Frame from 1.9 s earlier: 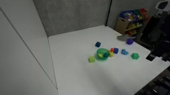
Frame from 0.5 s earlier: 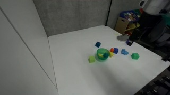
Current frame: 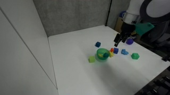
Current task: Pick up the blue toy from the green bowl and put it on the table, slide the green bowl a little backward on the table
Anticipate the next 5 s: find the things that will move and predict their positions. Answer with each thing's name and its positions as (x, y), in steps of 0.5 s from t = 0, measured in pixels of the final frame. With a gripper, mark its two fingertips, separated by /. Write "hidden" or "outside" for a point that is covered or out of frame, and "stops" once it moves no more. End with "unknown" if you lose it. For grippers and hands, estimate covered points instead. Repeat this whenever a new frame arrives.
teal blue toy: (106, 55) (106, 55) (106, 55) (106, 55) (106, 55) (106, 55) (106, 55) (105, 54) (105, 53) (104, 52) (104, 47)
gripper: (124, 43)/(117, 46) (117, 42)/(110, 44) (112, 43)/(106, 46) (111, 49)/(105, 52) (109, 51)/(104, 54) (107, 51)/(103, 55) (107, 50)/(104, 55) (107, 52)/(105, 57) (106, 54)/(105, 57) (105, 51)/(104, 53) (104, 47)/(104, 48)

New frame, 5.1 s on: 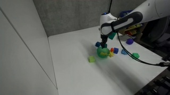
teal blue toy: (104, 46) (110, 43) (118, 43) (124, 50) (128, 58) (131, 59) (132, 60) stops
gripper: (105, 46)/(104, 47) (110, 42)/(109, 43) (119, 43)/(117, 44) (126, 46)/(123, 48) (126, 43)/(121, 48) (119, 44)/(114, 48) (111, 45)/(107, 50) (109, 46)/(107, 50) (108, 48)/(106, 53) (106, 51)/(105, 57) (106, 55)/(107, 60)

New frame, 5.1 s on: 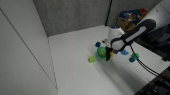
green bowl: (103, 52) (104, 53) (104, 53) (105, 54) (106, 55) (107, 57) (108, 58) stops
small yellow toy: (103, 54) (104, 54) (103, 55) (104, 56) (105, 57) (106, 58) (107, 59) stops
gripper: (107, 55)/(107, 60) (108, 57)/(108, 63) (108, 57)/(109, 63) (109, 57)/(110, 63) (110, 59)/(112, 65) (111, 61)/(113, 67) (112, 62)/(114, 69) (114, 54)/(113, 60) (120, 49)/(116, 54) (126, 46)/(119, 50) (134, 40)/(127, 44)

